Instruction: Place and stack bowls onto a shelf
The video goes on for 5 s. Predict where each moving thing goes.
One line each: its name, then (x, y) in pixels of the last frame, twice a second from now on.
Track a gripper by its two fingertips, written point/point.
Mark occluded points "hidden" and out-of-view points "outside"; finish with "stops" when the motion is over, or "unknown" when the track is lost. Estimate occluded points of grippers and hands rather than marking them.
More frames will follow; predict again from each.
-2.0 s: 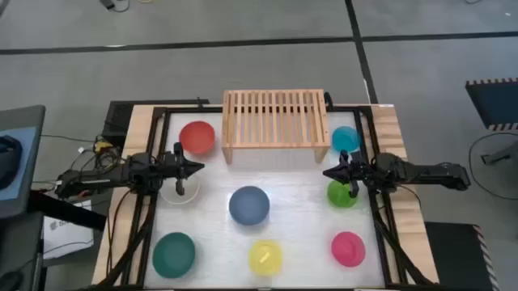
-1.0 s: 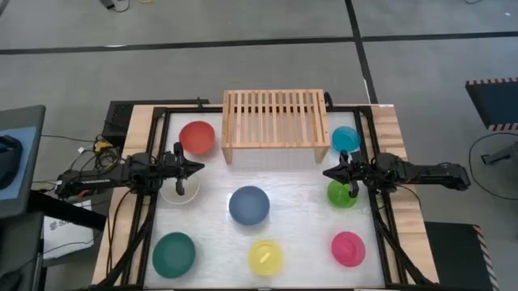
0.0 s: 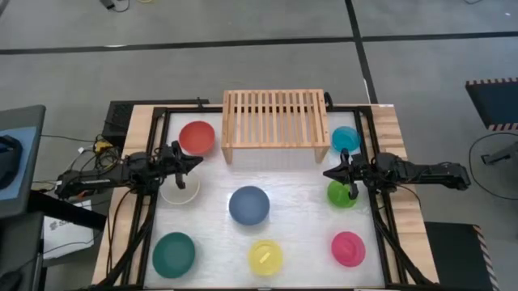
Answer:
red bowl: (197, 137) (197, 137) (197, 137) (197, 137) (197, 137) (195, 133) (193, 129) (203, 116) (231, 115) (244, 108) (248, 107)
robot's left gripper: (204, 159)/(204, 160) (200, 150)/(200, 150) (177, 123)/(187, 127) (174, 123)/(185, 126) (179, 132)/(186, 135) (183, 131)/(184, 131) (180, 118)/(180, 118) (193, 102)/(193, 102) (221, 101)/(221, 101) (234, 96)/(234, 96) (235, 98)/(236, 99)
robot's right gripper: (323, 174)/(323, 173) (325, 166)/(325, 164) (321, 154)/(323, 151) stops

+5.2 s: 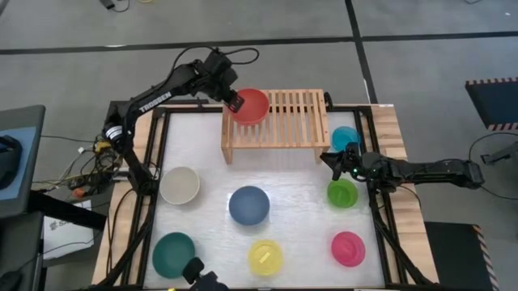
slate blue bowl: (249, 205) (249, 205) (249, 205) (249, 205) (249, 205) (250, 205) (253, 204) (257, 209) (257, 206) (257, 206) (259, 195)
robot's left gripper: (234, 96)/(237, 99) (216, 98)/(223, 106) (200, 151)/(207, 160) (210, 165)/(215, 174) (214, 167)/(219, 177) (217, 177)/(221, 187) (217, 175)/(222, 185) (218, 175)/(223, 185) stops
robot's right gripper: (320, 157)/(322, 154) (319, 158)/(321, 155) (318, 170)/(318, 166) (298, 172)/(300, 167) (271, 184)/(275, 176) (260, 193)/(264, 185) (263, 197)/(266, 190) (264, 192)/(264, 192) (264, 188)/(264, 188) (263, 187)/(264, 187) (266, 176)/(266, 175)

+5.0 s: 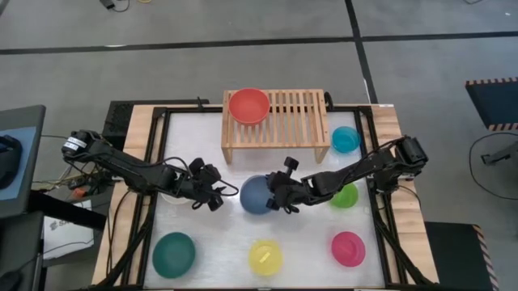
slate blue bowl: (259, 195) (260, 195) (257, 192) (254, 181) (253, 167) (251, 155) (247, 151) (248, 146) (248, 143) (245, 134) (245, 104)
robot's left gripper: (222, 177)/(226, 187) (225, 176)/(230, 186) (228, 177)/(232, 188) (231, 172)/(235, 184) (230, 161)/(236, 174) (228, 154)/(236, 166) (230, 144)/(235, 151) (231, 137)/(231, 138) (229, 122)/(229, 122) (232, 115)/(232, 115) (227, 76)/(227, 76)
robot's right gripper: (266, 176)/(266, 175) (266, 175)/(266, 175) (263, 173)/(263, 172) (262, 163)/(262, 162) (267, 148)/(268, 147) (266, 143)/(266, 142) (265, 139)/(265, 139) (262, 142)/(265, 139) (276, 132)/(290, 121) (295, 145)/(306, 133) (302, 136)/(315, 125)

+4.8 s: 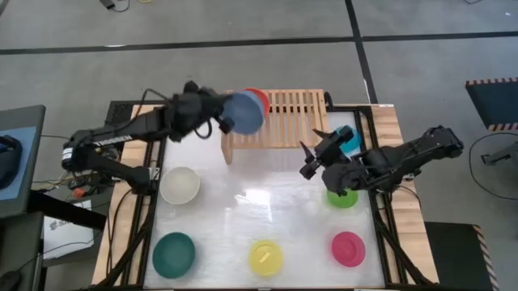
slate blue bowl: (243, 112) (249, 92) (251, 100) (248, 99) (248, 100) (249, 101) (251, 106) stops
robot's left gripper: (227, 93)/(227, 93) (236, 77)/(236, 77) (239, 86)/(239, 86) (237, 86)/(237, 86) (230, 76)/(237, 82) (232, 71)/(239, 77) (235, 73)/(242, 80) (221, 96)/(227, 104) (193, 145)/(199, 152) (179, 161)/(185, 168) (174, 166)/(178, 172)
robot's right gripper: (302, 139)/(315, 127) (292, 147)/(301, 134) (292, 156)/(297, 144) (294, 159)/(299, 147) (293, 159)/(298, 147) (293, 159)/(298, 147) (294, 156)/(299, 144) (294, 159)/(299, 147) (293, 168)/(298, 157) (285, 169)/(289, 158) (278, 169)/(282, 158)

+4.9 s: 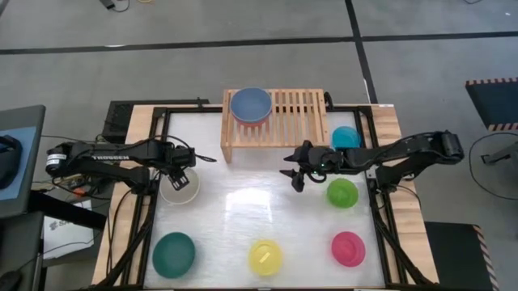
white bowl: (180, 185) (182, 184) (194, 183) (216, 192) (233, 198) (249, 204) (259, 199) (249, 141) (252, 97) (254, 88) (253, 97)
robot's left gripper: (174, 166)/(179, 173) (177, 167)/(178, 168) (184, 171)/(184, 171) (212, 177)/(212, 177) (235, 186)/(235, 186) (244, 187)/(244, 187) (238, 187)/(238, 187) (219, 181)/(220, 185) stops
robot's right gripper: (279, 169)/(283, 158) (277, 169)/(281, 157) (282, 166)/(285, 154) (273, 179)/(275, 166) (257, 191)/(261, 178) (258, 195)/(261, 186) (260, 191)/(260, 190) (250, 129)/(251, 129) (268, 76)/(268, 75) (265, 81)/(265, 81) (263, 86)/(266, 84)

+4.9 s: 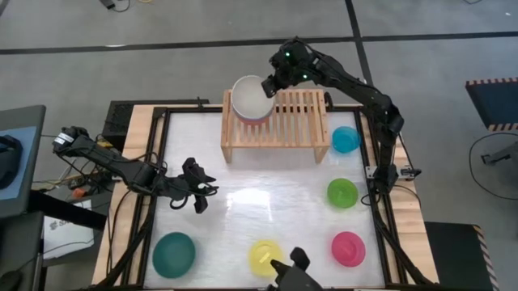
dark green bowl: (174, 255) (174, 255) (174, 255) (174, 255) (174, 255) (174, 255) (174, 255) (174, 255) (185, 243) (206, 229) (225, 220)
robot's left gripper: (217, 181)/(219, 187) (217, 181)/(219, 187) (216, 180)/(219, 186) (215, 179)/(217, 185) (215, 175)/(217, 181) (214, 176)/(217, 182) (187, 213)/(187, 219) (175, 229)/(175, 234) (188, 220)/(188, 220) (206, 204)/(206, 204) (218, 199)/(218, 199)
robot's right gripper: (262, 85)/(265, 84) (258, 75)/(263, 71) (245, 85)/(247, 82) (244, 74)/(246, 70) (235, 83)/(237, 79) (242, 92)/(244, 88) (262, 110)/(262, 106) (268, 152)/(268, 147) (272, 174)/(272, 169) (271, 181)/(272, 174) (284, 174)/(288, 163)

